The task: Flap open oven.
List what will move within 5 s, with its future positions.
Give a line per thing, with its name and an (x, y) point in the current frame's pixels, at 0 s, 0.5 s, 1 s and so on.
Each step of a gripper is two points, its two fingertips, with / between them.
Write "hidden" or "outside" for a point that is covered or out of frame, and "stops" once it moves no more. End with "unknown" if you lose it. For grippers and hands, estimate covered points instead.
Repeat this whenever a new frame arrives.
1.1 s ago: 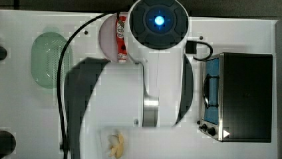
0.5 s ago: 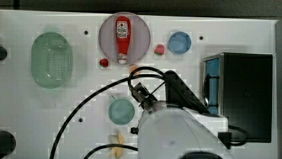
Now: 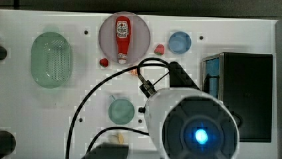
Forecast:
blue oven door with black handle: (211, 90) (211, 90) (211, 90) (211, 90) (211, 90) (211, 90) (211, 90) (205, 90) (197, 90) (189, 90) (187, 90)
gripper: (163, 109)/(154, 98) (170, 103)/(163, 97) (204, 95)/(196, 92) (222, 95)/(214, 94) (224, 94)/(216, 93) (220, 94)/(213, 94) (221, 94)/(213, 94) (217, 92)/(210, 92) (201, 89)/(195, 89) (177, 91)/(171, 91) (172, 93)/(166, 93)

